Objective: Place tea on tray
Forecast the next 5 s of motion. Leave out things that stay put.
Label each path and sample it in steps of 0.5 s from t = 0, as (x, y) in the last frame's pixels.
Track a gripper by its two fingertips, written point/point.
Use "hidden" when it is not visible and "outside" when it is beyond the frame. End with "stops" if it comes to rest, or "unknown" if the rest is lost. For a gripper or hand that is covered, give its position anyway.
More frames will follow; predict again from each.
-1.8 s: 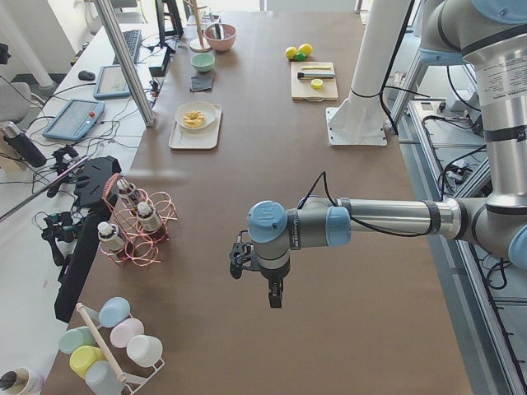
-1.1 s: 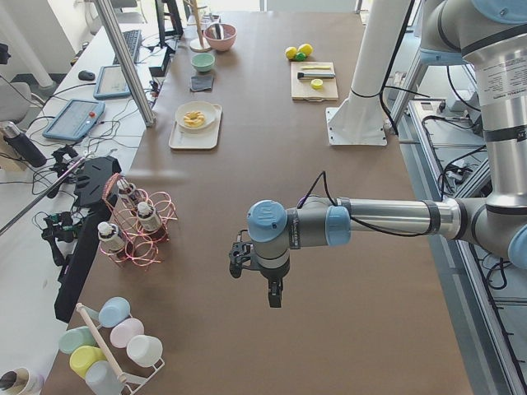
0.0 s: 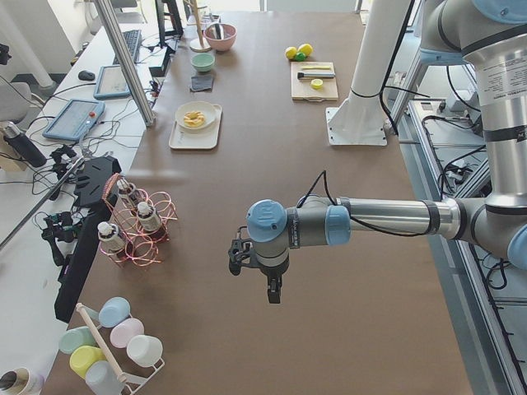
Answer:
robot's left gripper: (275, 296)/(277, 266) (273, 295)/(275, 265) (262, 294)/(266, 263) (236, 269)/(243, 239) (220, 259)/(230, 230) (188, 225)/(204, 201) (147, 217)/(163, 195) (136, 215)/(150, 194) (128, 214)/(140, 193) (130, 214)/(141, 195) (133, 212)/(142, 195)
robot's right gripper: outside outside outside outside outside outside (256, 6)/(253, 0) (254, 9)/(251, 3) (253, 9)/(251, 3) (252, 10)/(249, 4) (249, 10)/(246, 4)

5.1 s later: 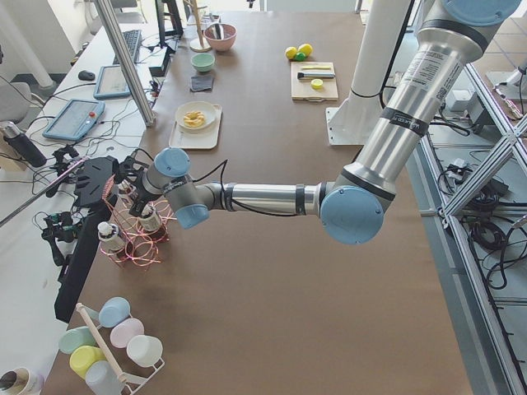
tea bottle with white cap: (152, 222) (152, 222) (152, 222) (152, 222) (152, 223) (148, 217) (160, 197) (180, 171) (199, 146) (224, 118) (244, 108)
robot's left gripper: (133, 212)/(142, 195) (135, 213)/(144, 197) (136, 213)/(144, 199) (136, 214)/(144, 200) (139, 212)/(144, 204) (136, 206)/(141, 199) (126, 194)/(131, 185) (135, 171)/(140, 163) (179, 132)/(184, 125) (215, 97)/(221, 93) (244, 82)/(249, 79)

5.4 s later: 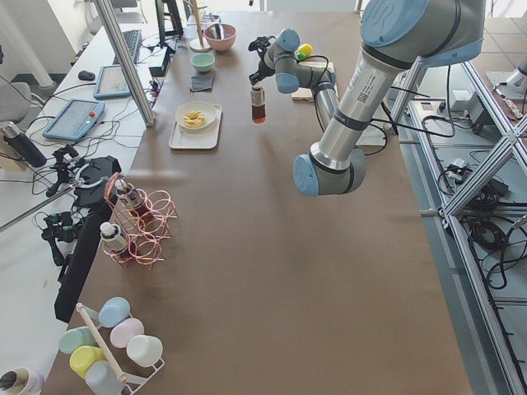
robot's left gripper: (253, 86)/(258, 83) (257, 90)/(263, 88) (258, 92)/(264, 89) (255, 90)/(270, 82) (244, 95)/(257, 81) (221, 143)/(233, 125) (216, 219)/(230, 198) (232, 269)/(246, 245) (237, 278)/(250, 252) stops
robot's right gripper: (248, 8)/(245, 2) (248, 7)/(244, 2) (248, 7)/(244, 2) (248, 7)/(244, 2) (247, 7)/(244, 2) (245, 11)/(242, 6) (242, 17)/(237, 12) (246, 34)/(236, 32) (253, 63)/(240, 59) (264, 84)/(250, 77) (270, 92)/(257, 85)

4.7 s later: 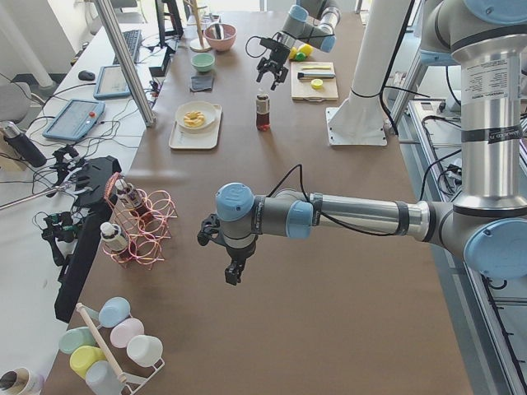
tea bottle with white cap: (263, 110) (263, 110) (263, 110) (263, 110) (263, 110) (257, 108) (249, 106) (228, 111) (208, 117) (203, 120) (197, 123)
robot's left gripper: (237, 280)/(250, 254) (238, 281)/(251, 255) (239, 281)/(251, 255) (239, 281)/(251, 255) (238, 281)/(251, 255) (238, 280)/(251, 254) (242, 280)/(254, 254) (249, 286)/(260, 259) (252, 290)/(263, 262) stops
robot's right gripper: (269, 90)/(255, 82) (270, 93)/(257, 85) (267, 93)/(255, 85) (266, 97)/(254, 88) (265, 97)/(254, 90) (261, 96)/(256, 92) (252, 90)/(248, 87) (225, 91)/(222, 88) (197, 103)/(195, 98) (185, 110)/(183, 105) (184, 110)/(183, 106)

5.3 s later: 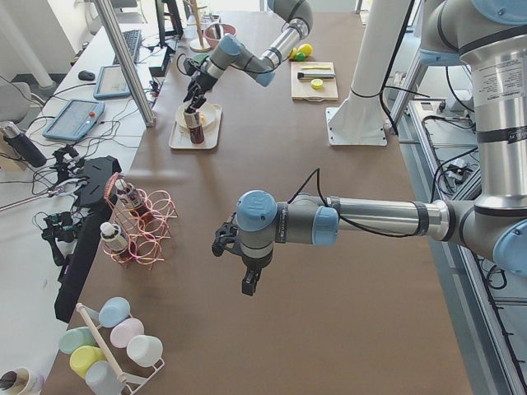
robot's left gripper: (251, 290)/(262, 261) (251, 289)/(262, 261) (254, 287)/(265, 259) (254, 286)/(265, 258) (259, 290)/(269, 262) (271, 301)/(281, 272) stops
robot's right gripper: (186, 112)/(183, 103) (184, 104)/(180, 93) (194, 77)/(190, 68) (218, 43)/(217, 35) (240, 21)/(238, 12) (262, 15)/(260, 7) (275, 11)/(274, 3) (277, 11)/(277, 2) stops

